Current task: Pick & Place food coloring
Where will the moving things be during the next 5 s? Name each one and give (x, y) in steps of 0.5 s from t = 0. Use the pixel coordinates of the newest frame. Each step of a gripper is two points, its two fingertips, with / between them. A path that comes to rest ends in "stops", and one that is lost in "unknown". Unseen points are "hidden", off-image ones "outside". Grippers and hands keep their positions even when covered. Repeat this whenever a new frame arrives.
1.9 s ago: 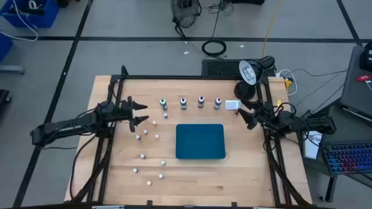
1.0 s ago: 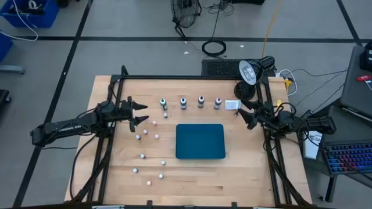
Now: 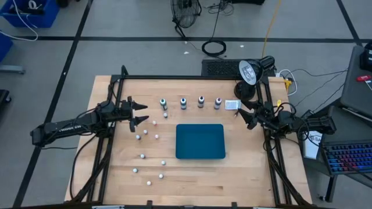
robot's right gripper: (238, 108)/(241, 101) (238, 108)/(241, 101) (238, 108)/(241, 101) (238, 108)/(241, 101) (238, 108)/(241, 101) (240, 106)/(242, 100) (240, 106)/(242, 100) (239, 104)/(245, 97) (228, 100)/(236, 92) (213, 101)/(220, 93) (213, 102)/(221, 94)

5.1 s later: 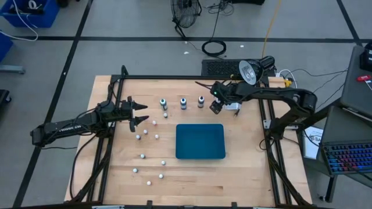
food coloring bottle with purple label: (217, 103) (217, 103) (217, 103) hidden hidden (215, 132) hidden hidden hidden (218, 130) (218, 130)
robot's right gripper: (213, 102)/(221, 94) (213, 101)/(221, 94) (213, 103)/(220, 95) (214, 102)/(219, 97) (216, 98)/(219, 94) (213, 117)/(215, 112) (215, 129)/(217, 124) (215, 130)/(216, 125) (216, 132)/(219, 122) (234, 116)/(239, 106) (231, 115)/(233, 105)

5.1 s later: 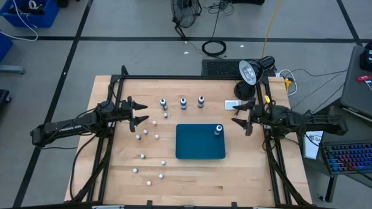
robot's left gripper: (149, 107)/(150, 116) (149, 107)/(150, 116) (148, 103)/(150, 111) (141, 112)/(147, 117) (143, 115)/(149, 122) (141, 115)/(147, 122) (143, 115)/(149, 122) (142, 115)/(147, 122) (143, 116)/(146, 121) (146, 118)/(147, 119) (175, 121)/(176, 123)

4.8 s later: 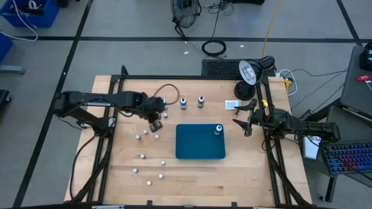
robot's left gripper: (159, 115)/(160, 117) (195, 135)/(194, 138) (196, 142)/(196, 144) (196, 143)/(195, 146) (194, 139)/(193, 148) (181, 125)/(181, 135) (165, 110)/(169, 118) (165, 110)/(169, 118) (165, 112)/(169, 120) (164, 113)/(167, 120) (166, 117)/(166, 119)

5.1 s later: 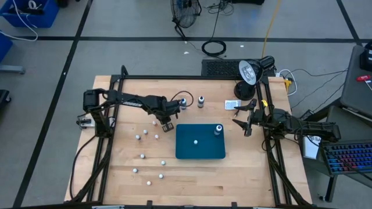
robot's left gripper: (166, 118)/(167, 120) (179, 127)/(180, 129) (203, 139)/(203, 141) (205, 140)/(205, 142) (205, 139)/(205, 142) (205, 136)/(205, 142) (177, 123)/(178, 129) (154, 118)/(158, 122) (154, 120)/(157, 123) stops

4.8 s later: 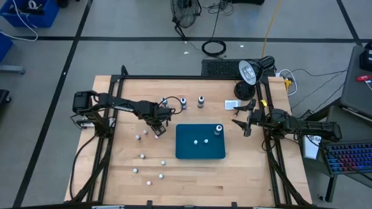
robot's left gripper: (153, 121)/(156, 125) (157, 122)/(158, 124) (182, 126)/(182, 129) (192, 138)/(192, 141) (189, 137)/(190, 139) (189, 135)/(190, 142) (181, 122)/(183, 132) (144, 122)/(151, 129) (142, 128)/(148, 134) stops

